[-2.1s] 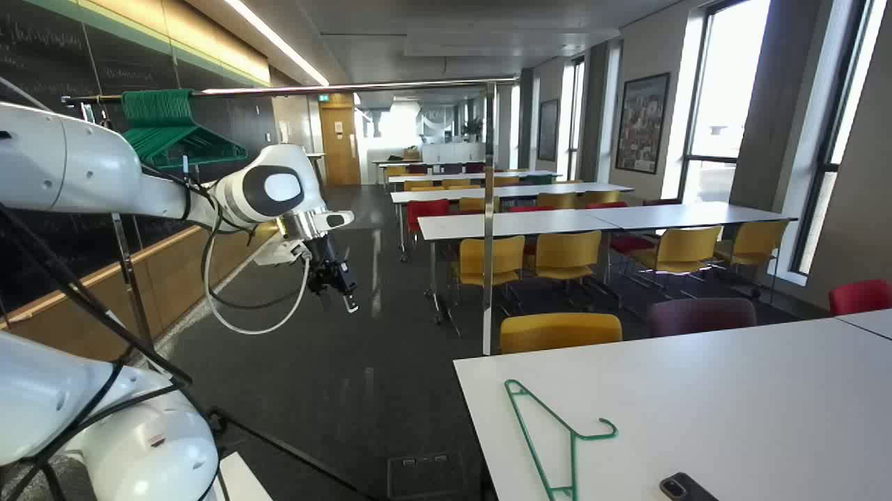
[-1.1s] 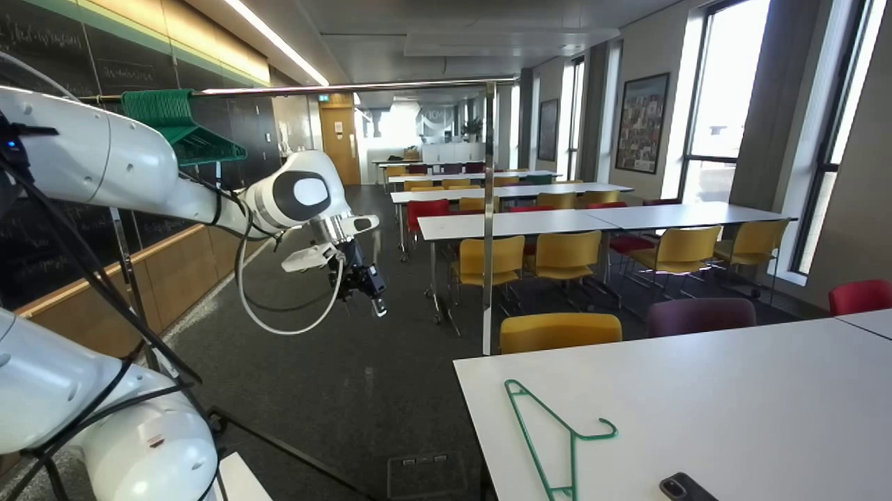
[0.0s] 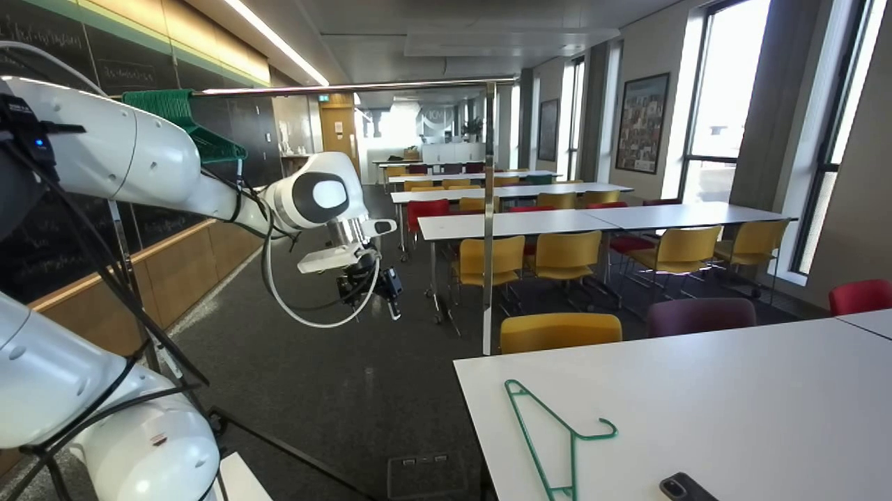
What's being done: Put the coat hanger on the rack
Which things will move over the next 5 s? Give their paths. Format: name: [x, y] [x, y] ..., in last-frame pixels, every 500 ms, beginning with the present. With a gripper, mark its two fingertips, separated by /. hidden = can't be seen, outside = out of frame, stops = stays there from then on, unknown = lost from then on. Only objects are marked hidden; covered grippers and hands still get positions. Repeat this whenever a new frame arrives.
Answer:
gripper: [398, 317]/[366, 320] [429, 328]/[396, 325] [460, 337]/[421, 337] [463, 341]/[425, 339] [467, 341]/[429, 338] [522, 345]/[483, 344] [511, 359]/[474, 354] [513, 360]/[476, 355] [512, 365]/[475, 360] [524, 380]/[488, 376] [536, 393]/[501, 394]

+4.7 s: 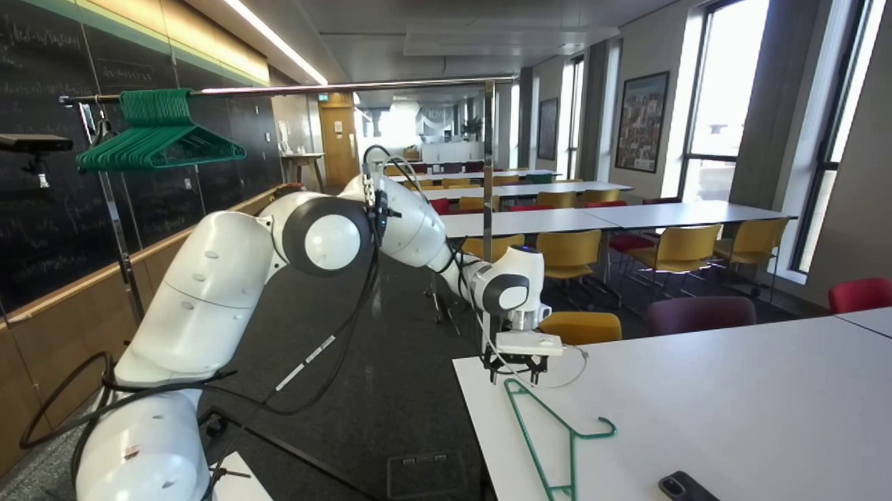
green plastic coat hanger: [556, 441] [556, 441] [556, 441] [556, 441] [556, 441] [556, 441] [556, 441] [559, 442] [560, 432] [560, 416] [560, 399]
gripper: [532, 385]/[496, 384] [538, 400]/[502, 400] [539, 400]/[504, 401] [532, 411]/[498, 411] [532, 423]/[498, 425] [535, 423]/[502, 424] [536, 424]/[506, 425] [530, 425]/[519, 426] [527, 425]/[523, 426] [528, 417]/[525, 418] [526, 387]/[522, 388]

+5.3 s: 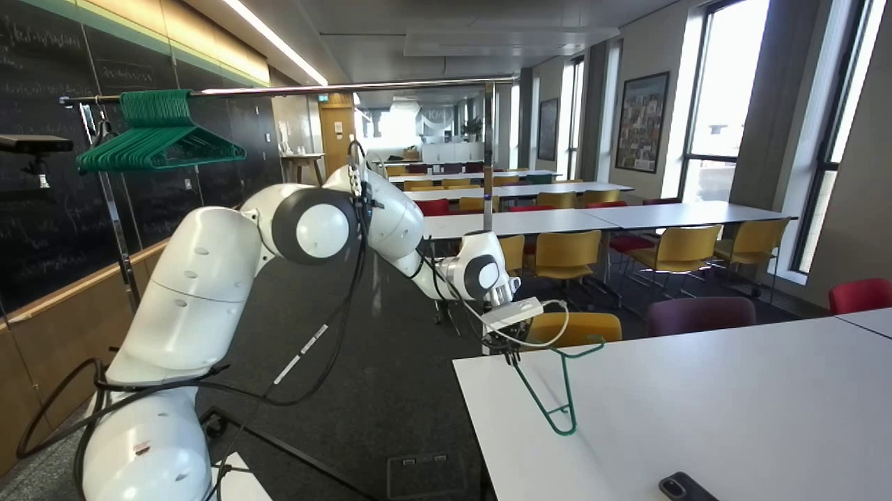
green plastic coat hanger: [551, 373] [545, 333] [531, 296] [517, 283] [519, 278] [530, 243] [517, 175] [486, 124] [467, 83] [469, 88] [471, 93]
gripper: [517, 364]/[514, 365] [510, 327]/[507, 329] [498, 295]/[494, 297] [484, 283]/[480, 285] [483, 283]/[480, 286] [499, 260]/[497, 263] [498, 206]/[497, 209] [481, 149]/[481, 152] [467, 110]/[468, 113] [478, 113]/[479, 116] [470, 122]/[471, 125]

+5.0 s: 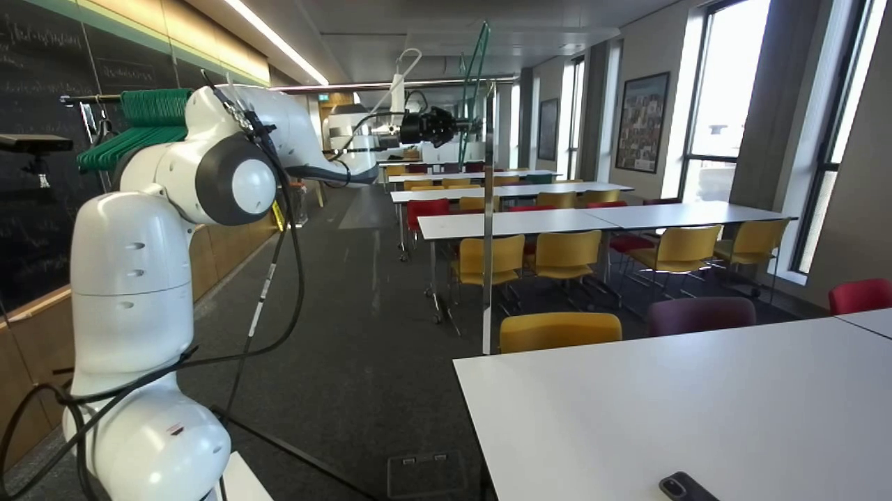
green plastic coat hanger: [471, 93] [468, 101] [466, 111] [464, 126] [450, 134] [441, 131] [449, 131] [443, 133] [441, 138] [438, 139] [432, 136]
gripper: [470, 122]/[471, 125] [464, 131]/[464, 133] [464, 136]/[464, 138] [464, 153]/[464, 158] [444, 156]/[442, 178] [419, 147]/[416, 179] [428, 131]/[427, 165] [435, 112]/[436, 148] [424, 139]/[416, 172] [428, 200]/[407, 224] [419, 237]/[388, 252]

